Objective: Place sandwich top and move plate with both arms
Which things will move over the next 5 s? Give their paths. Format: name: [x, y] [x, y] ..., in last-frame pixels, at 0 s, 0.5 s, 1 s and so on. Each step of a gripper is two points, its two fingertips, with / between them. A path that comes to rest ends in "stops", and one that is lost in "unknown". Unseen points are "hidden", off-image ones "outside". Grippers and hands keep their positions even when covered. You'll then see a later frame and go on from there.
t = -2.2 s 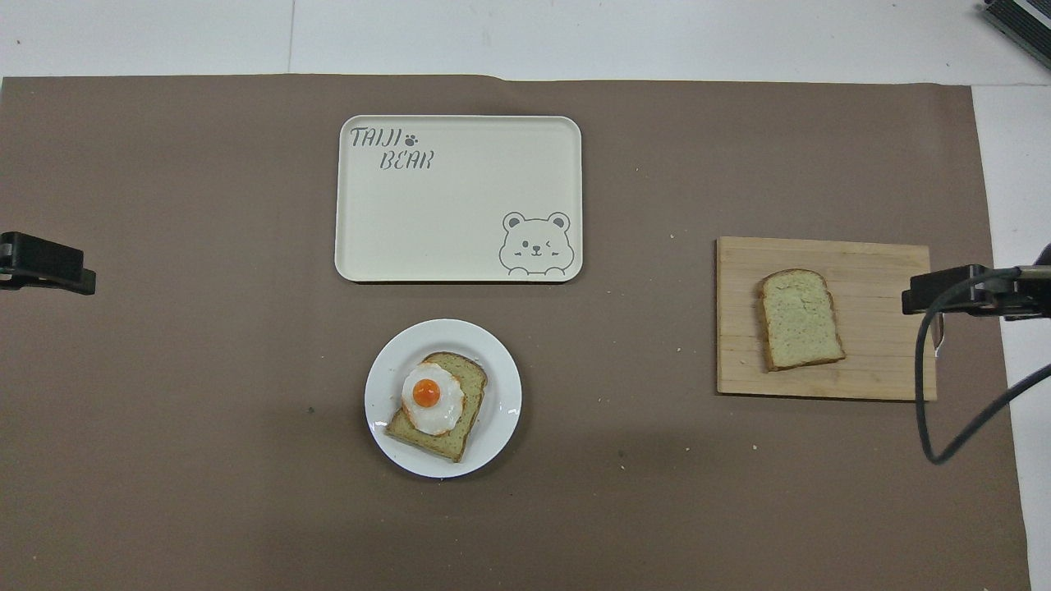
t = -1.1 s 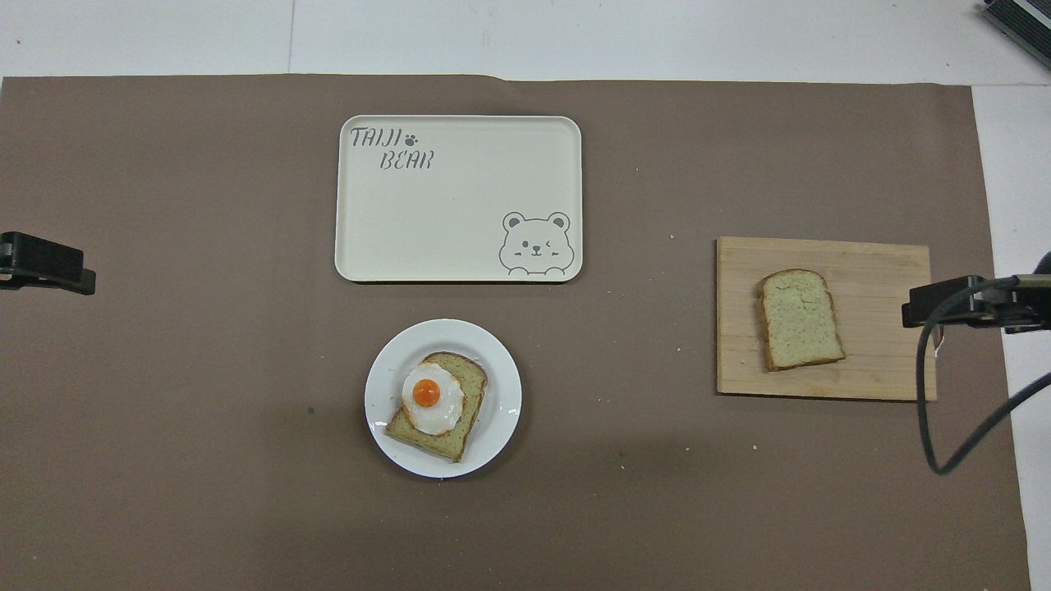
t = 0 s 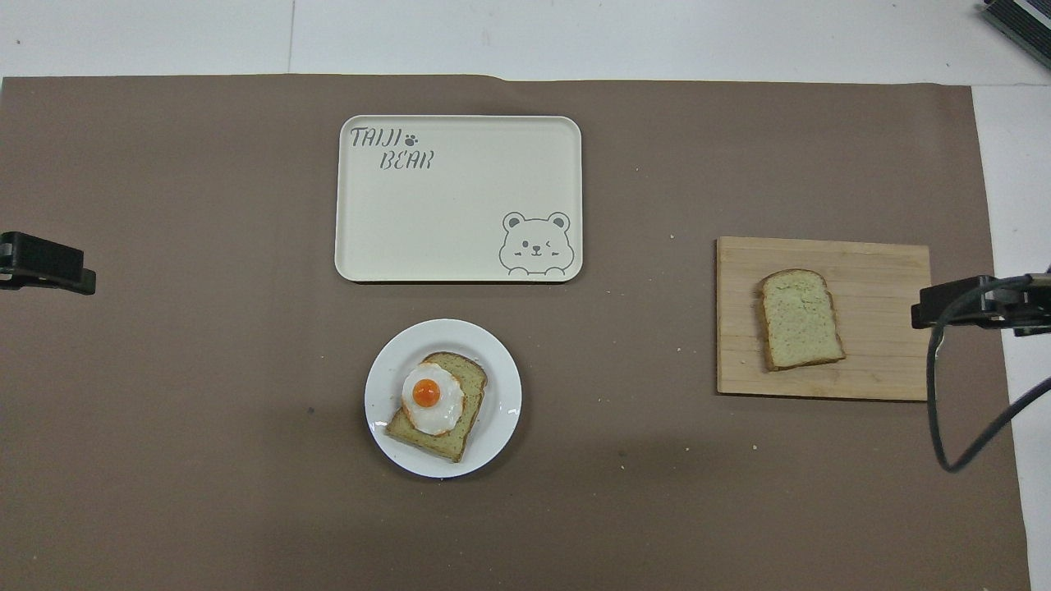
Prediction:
robot's right gripper: [1016, 324]/[920, 317] [1016, 324]/[920, 317] [1016, 324]/[920, 317] [1016, 324]/[920, 317] [1016, 324]/[920, 317] [1016, 324]/[920, 317] [1016, 324]/[920, 317] [1024, 324]/[927, 316] [1043, 298]/[946, 289] [1027, 282]/[937, 270] [958, 282]/[885, 279]

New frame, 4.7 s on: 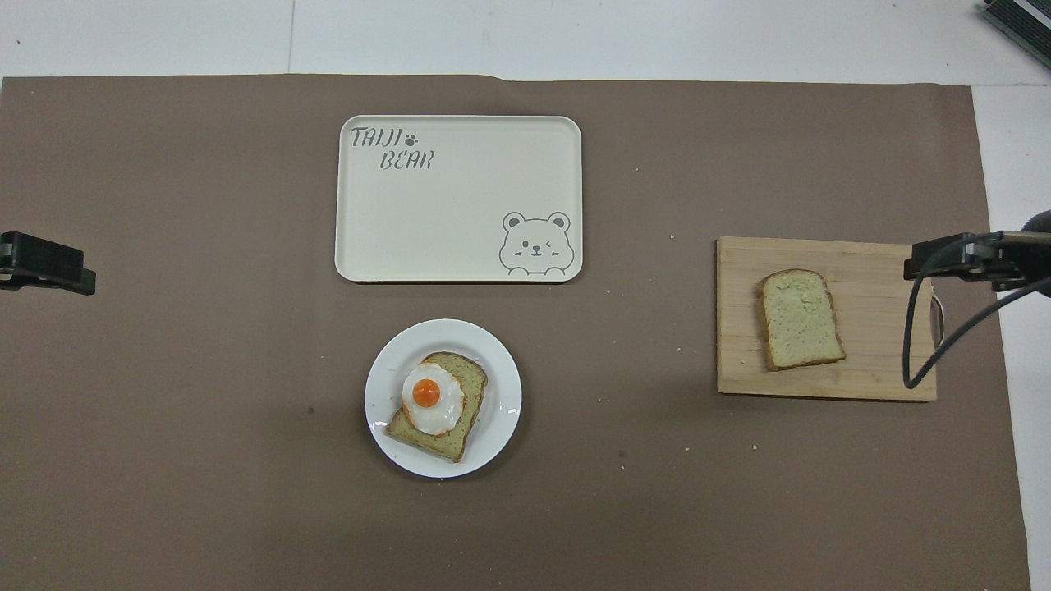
plain bread slice: [801, 318] [801, 318] [801, 318] [801, 318] [801, 318] [801, 318] [803, 318] [807, 313] [812, 305] [785, 300] [684, 303]
robot's right gripper: [993, 280]/[910, 270] [938, 288]/[869, 286] [902, 292]/[841, 297] [874, 293]/[821, 303] [859, 306]/[807, 315] [839, 312]/[809, 317] [827, 313]/[817, 314] [828, 311]/[823, 311] [839, 297]/[834, 298] [829, 290]/[824, 291] [710, 300]/[704, 300]

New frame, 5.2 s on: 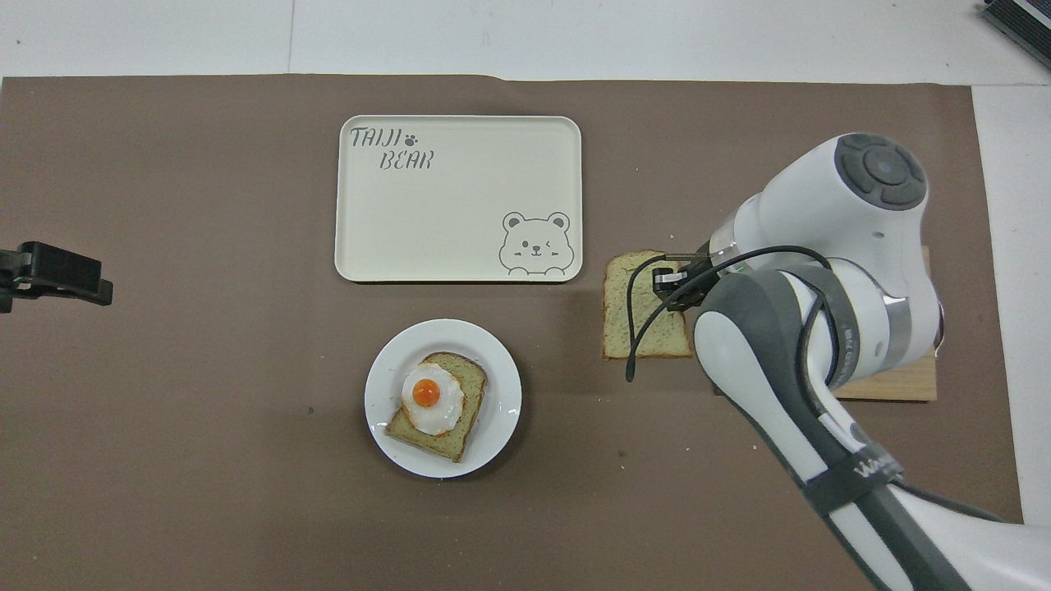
plain bread slice: [645, 305] [557, 321] [493, 356] [451, 381] [444, 384] [447, 386] [448, 386] [448, 392] [443, 389] [430, 356] [426, 280]
round white plate: [443, 397] [443, 397] [443, 397] [443, 397] [443, 397] [443, 397] [443, 397] [443, 400] [439, 397] [428, 365] [423, 292]
bread slice with egg topping: [438, 405] [438, 405] [438, 405] [438, 405] [438, 405] [438, 405] [438, 405] [438, 408] [433, 406] [422, 375] [416, 302]
robot's left gripper: [101, 293]/[7, 301] [157, 318]/[82, 317] [150, 338]/[94, 330] [178, 369]/[138, 355] [249, 389]/[218, 376] [341, 388]/[309, 379] [379, 394]/[360, 391] [394, 399]/[387, 397] [391, 398]/[389, 398] [378, 374]/[376, 374] [371, 302]/[369, 303]
robot's right gripper: [677, 303]/[671, 303] [594, 320]/[588, 319] [532, 355]/[526, 354] [481, 382]/[476, 382] [478, 382]/[464, 381] [530, 340]/[471, 336] [617, 257]/[555, 254] [685, 221]/[617, 219] [772, 235]/[695, 229] [872, 261]/[783, 250] [998, 286]/[895, 274]

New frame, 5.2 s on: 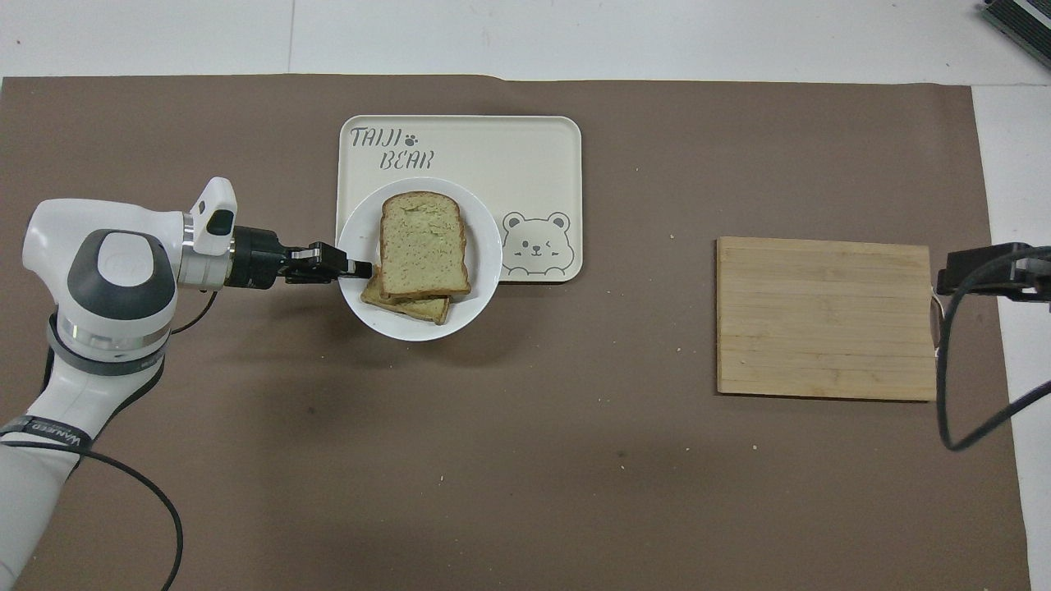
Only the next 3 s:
plain bread slice: [424, 246] [443, 196] [461, 187] stops
round white plate: [420, 259] [438, 211] [454, 201] stops
bread slice with egg topping: [414, 269] [432, 221] [449, 211] stops
robot's left gripper: [368, 268]/[366, 269] [390, 215]/[388, 216] [407, 209]/[403, 212] [380, 188]/[347, 203] [324, 196]/[270, 203] [204, 216]/[129, 214] [119, 255]/[26, 251]
robot's right gripper: outside/[948, 282] [1047, 301]/[946, 290] [1035, 303]/[936, 295] [1016, 306]/[921, 299] stops

